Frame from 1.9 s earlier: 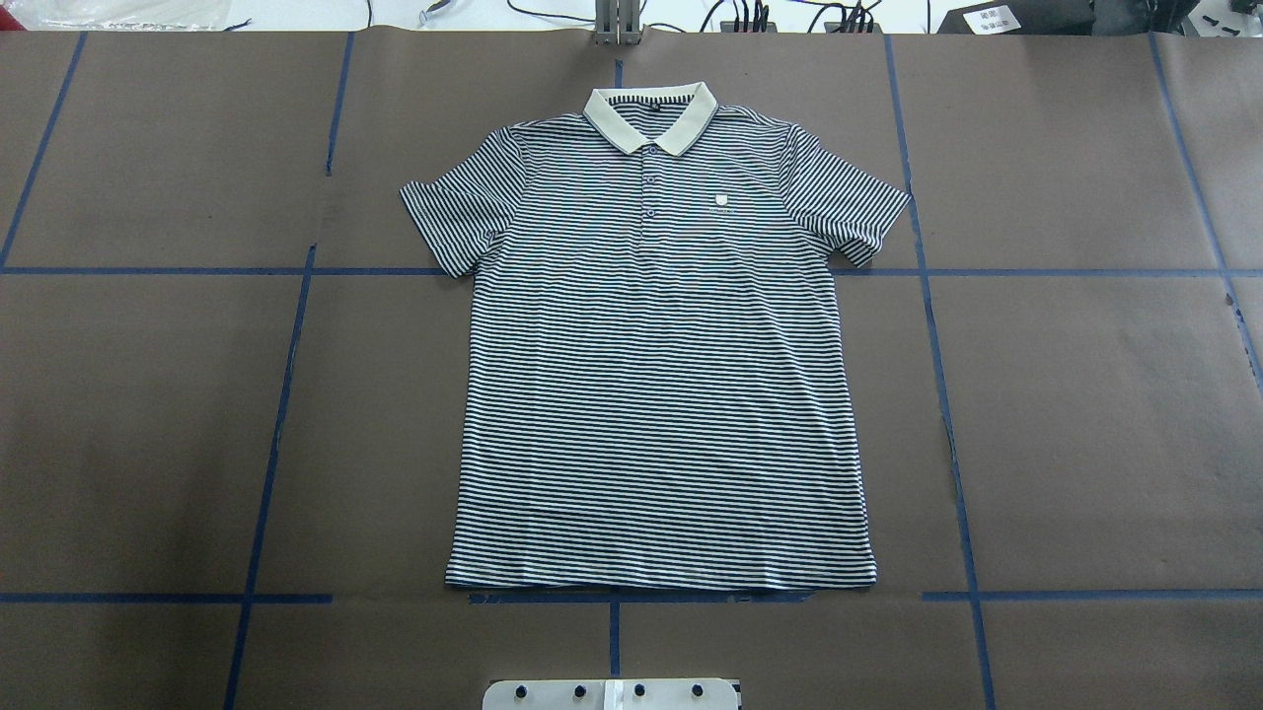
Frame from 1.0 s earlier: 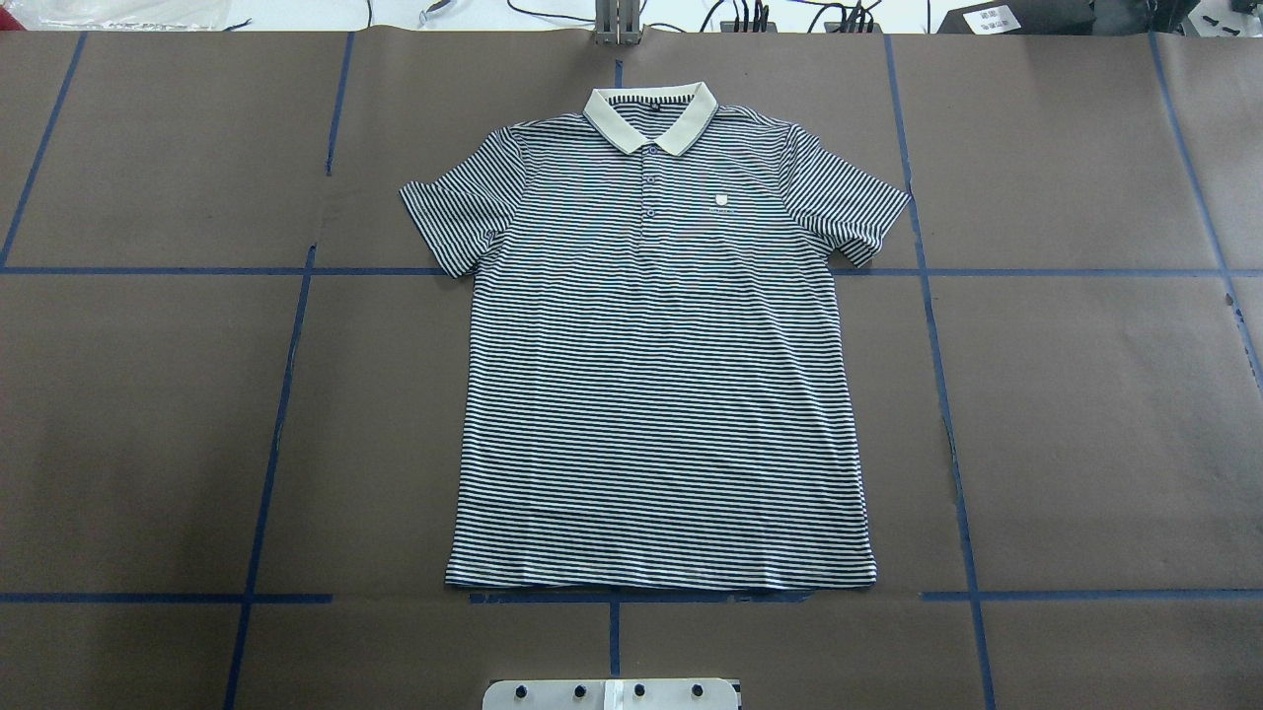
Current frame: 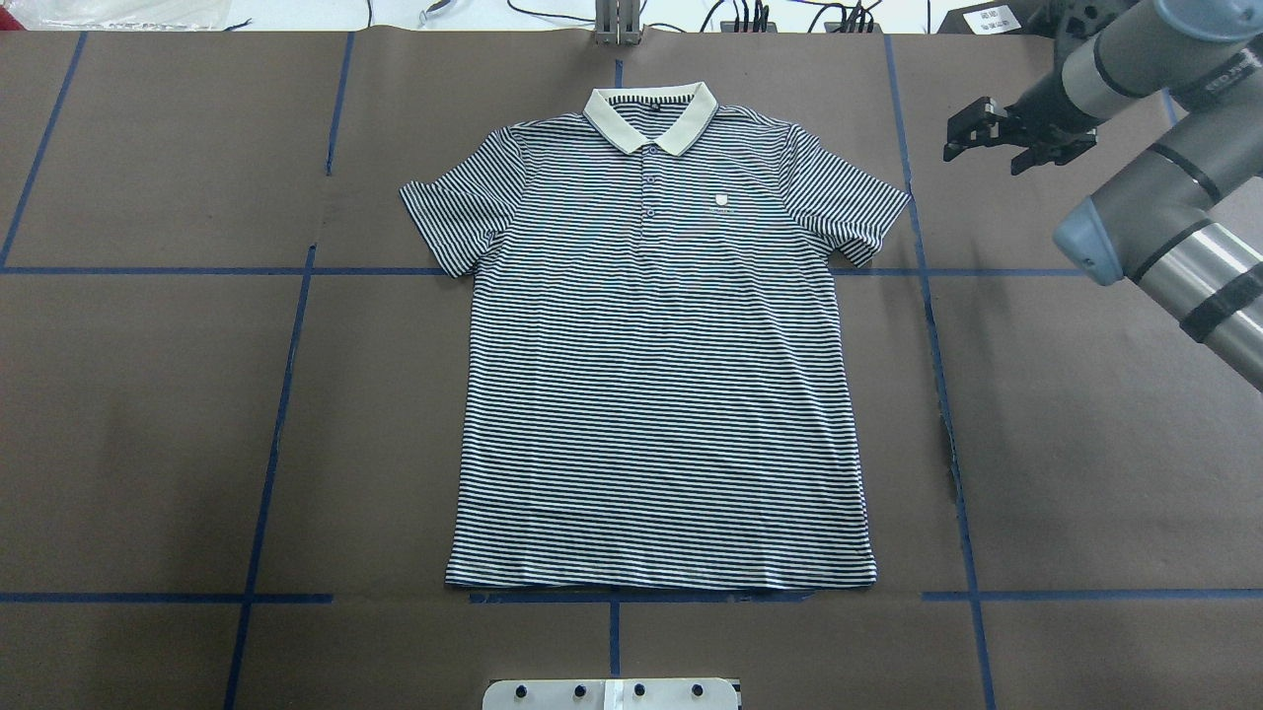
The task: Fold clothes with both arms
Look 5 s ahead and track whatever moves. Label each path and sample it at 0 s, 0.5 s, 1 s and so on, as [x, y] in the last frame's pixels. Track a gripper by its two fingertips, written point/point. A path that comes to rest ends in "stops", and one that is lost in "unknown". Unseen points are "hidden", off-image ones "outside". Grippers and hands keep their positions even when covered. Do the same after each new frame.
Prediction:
robot's right gripper: [943, 158]/[1005, 170] [888, 163]/[941, 181] [892, 179]/[936, 194] [880, 187]/[921, 199] [884, 192]/[922, 203] [895, 197]/[911, 202] [899, 196]/[899, 196] [848, 166]/[848, 166] [756, 159]/[756, 159] [723, 171]/[723, 171] [714, 174]/[723, 177]

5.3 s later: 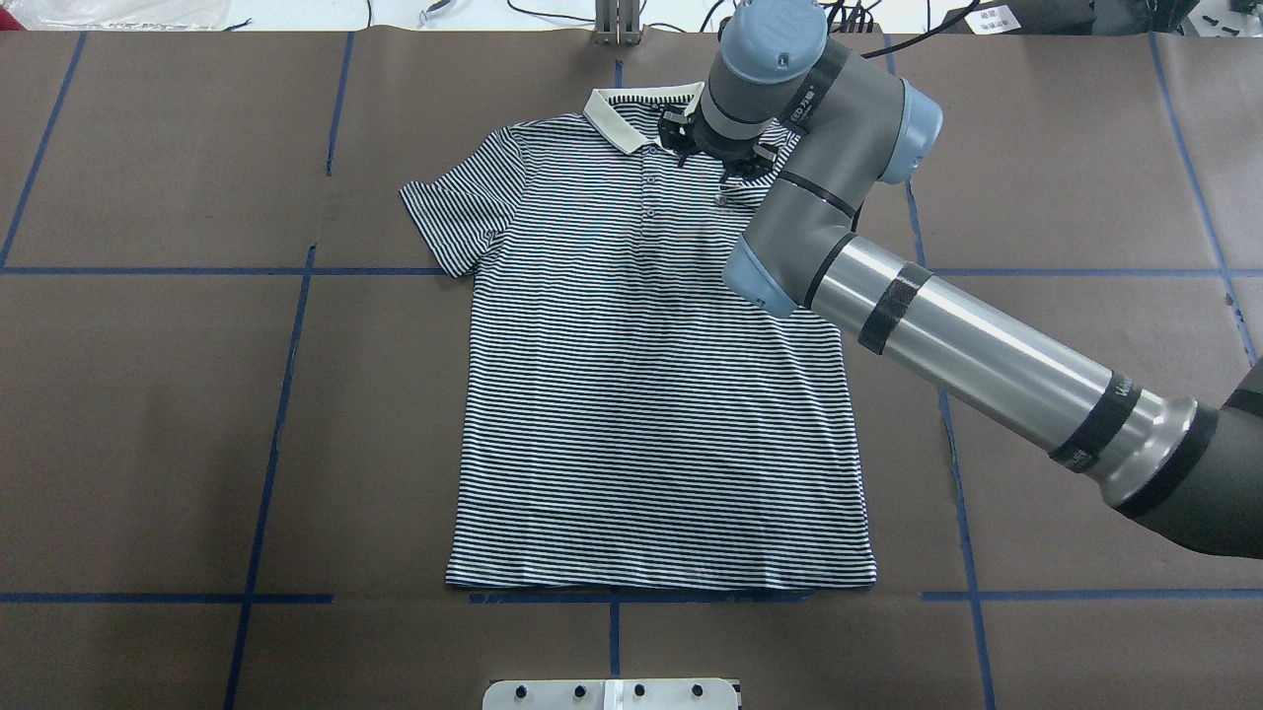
robot's left gripper: outside [72, 182]/[135, 183] [211, 150]/[276, 138] [318, 141]/[369, 133] [384, 179]/[424, 173] [387, 187]/[423, 182] [389, 191]/[423, 187] [389, 192]/[422, 189] [399, 194]/[421, 191] [418, 196]/[418, 196] [450, 173]/[451, 173]
robot's right gripper: [683, 163]/[720, 177] [730, 142]/[796, 171] [833, 140]/[898, 173] [866, 168]/[928, 199] [870, 180]/[932, 211] stops

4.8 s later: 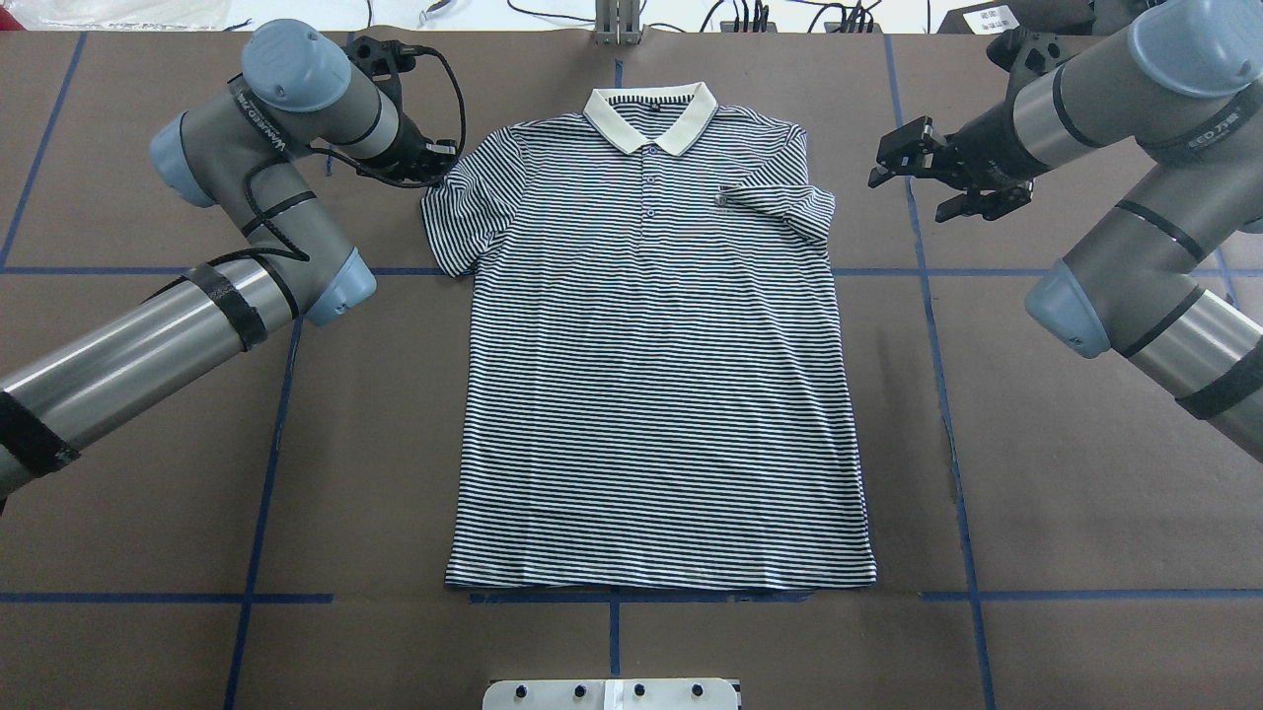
robot's left gripper: [436, 184]/[436, 184] [484, 161]/[485, 161] [531, 168]/[531, 168] [548, 168]/[548, 168] [562, 176]/[563, 176] [552, 181]/[576, 176] [511, 243]/[548, 234] [479, 281]/[524, 269] [470, 286]/[518, 274] stops
robot's right gripper: [871, 182]/[933, 214] [870, 181]/[931, 213] [868, 180]/[930, 212] [867, 180]/[929, 211] [867, 180]/[929, 212] [851, 193]/[912, 226] [793, 285]/[851, 326] [782, 458]/[844, 506] [806, 539]/[861, 588] [823, 545]/[877, 592] [843, 551]/[882, 583]

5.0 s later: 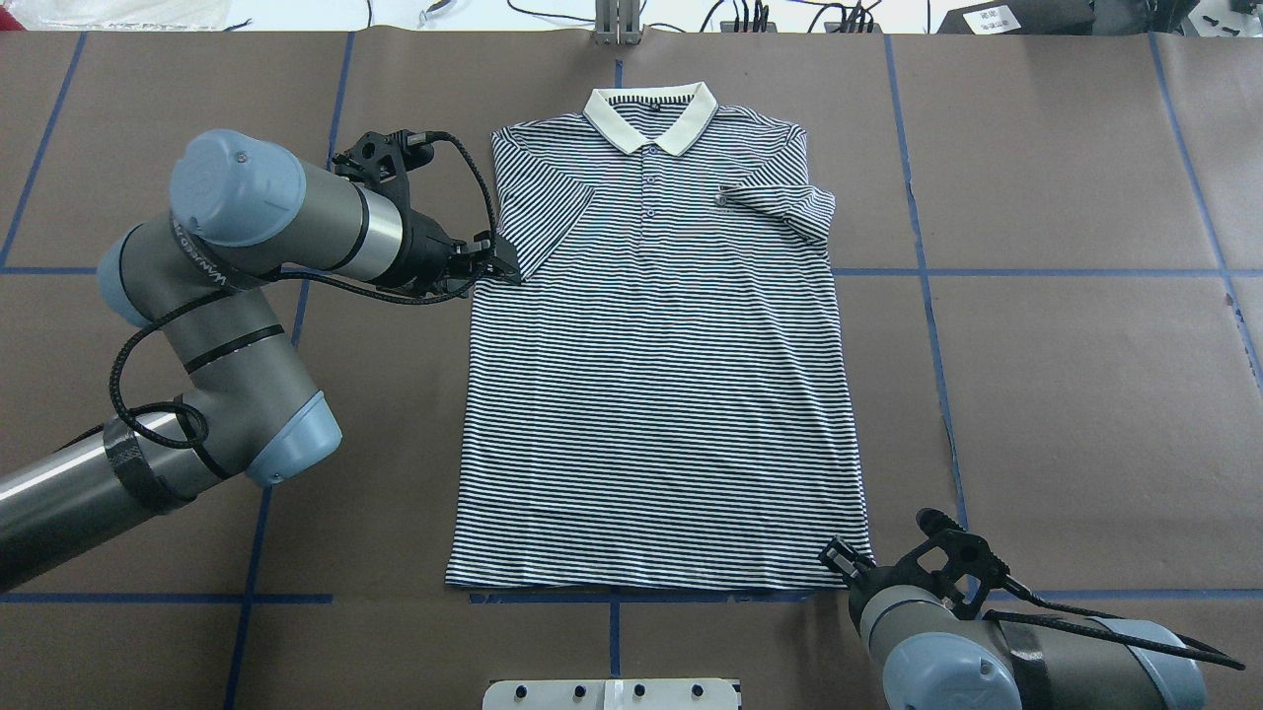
robot's left gripper: [469, 288]/[518, 276] [473, 295]/[521, 283] [483, 298]/[531, 284] [505, 446]/[565, 424] [456, 591]/[514, 566] [445, 596]/[497, 574] [439, 584]/[487, 565] [435, 585]/[481, 566] [435, 585]/[477, 569] [440, 586]/[475, 572] [462, 580]/[463, 580]
robot's right gripper: [843, 550]/[882, 584] [859, 562]/[867, 570] stops

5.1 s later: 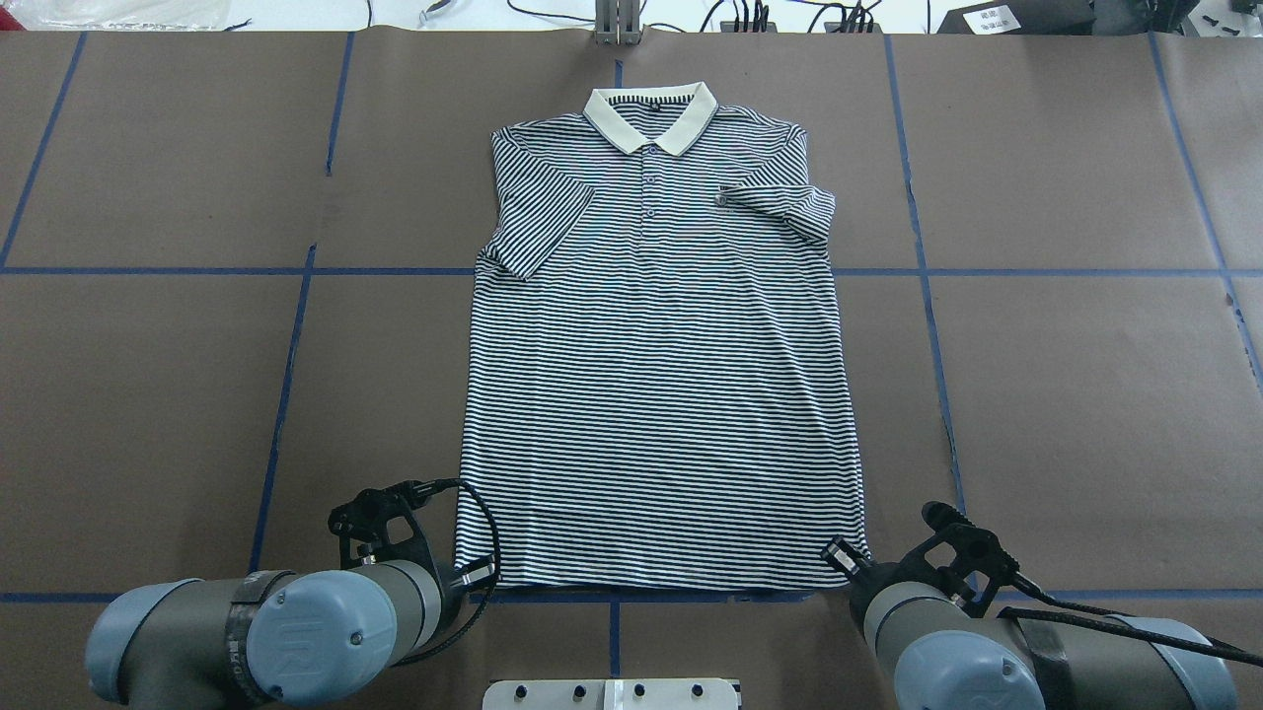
striped polo shirt: [659, 353] [656, 376] [654, 423] [653, 387] [653, 326] [655, 298] stops
robot's left gripper: [464, 580]/[466, 580] [465, 592]/[467, 591] [436, 649]/[438, 648] [455, 549]/[457, 548] [460, 327]/[461, 326] [463, 228]/[464, 228] [473, 215]/[474, 214] [485, 209]/[486, 208] [473, 213]/[479, 209] [455, 214]/[472, 203] [451, 221]/[471, 208]
robot's right gripper: [858, 564]/[859, 565] [848, 602]/[849, 603] [861, 656]/[863, 658] [859, 563]/[861, 565] [829, 379]/[830, 380] [853, 240]/[855, 241] [829, 203]/[830, 204] [825, 204]/[828, 205] [817, 197]/[843, 213] [836, 276]/[866, 303] [814, 337]/[844, 373]

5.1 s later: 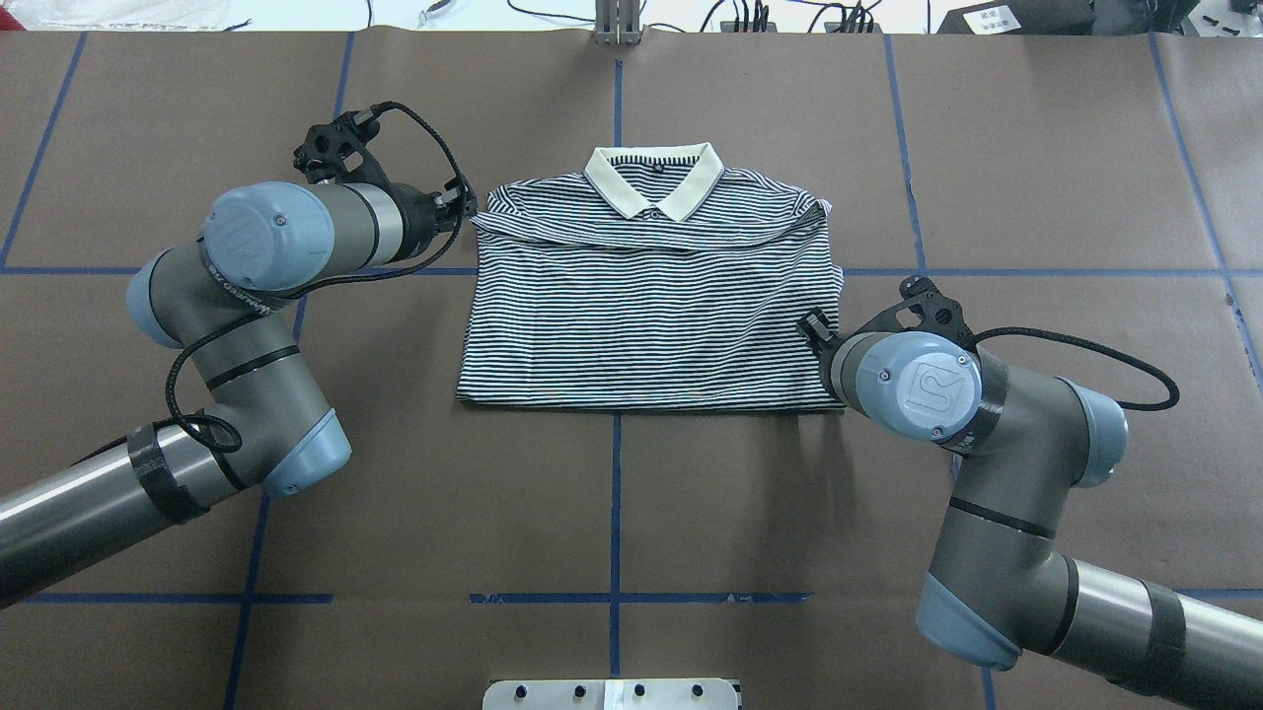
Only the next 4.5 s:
striped polo shirt: [653, 288] [653, 288] [653, 288] [653, 289] [681, 366] [700, 426] [702, 446] [704, 466] stops
robot's left gripper: [451, 221]/[471, 208] [454, 222]/[474, 209] [456, 222]/[475, 208] [459, 221]/[478, 208] [493, 240]/[511, 226] [515, 259]/[545, 236] [489, 336]/[534, 300] [464, 424]/[513, 396] [461, 462]/[505, 439] [467, 476]/[505, 458]
robot's right gripper: [814, 342]/[843, 379] [823, 364]/[853, 399] [826, 375]/[845, 397] [831, 387]/[831, 387] [829, 513]/[829, 513] [843, 707]/[846, 708] [805, 630]/[867, 682] [801, 445]/[870, 510] [803, 426]/[872, 487] [802, 423]/[870, 484]

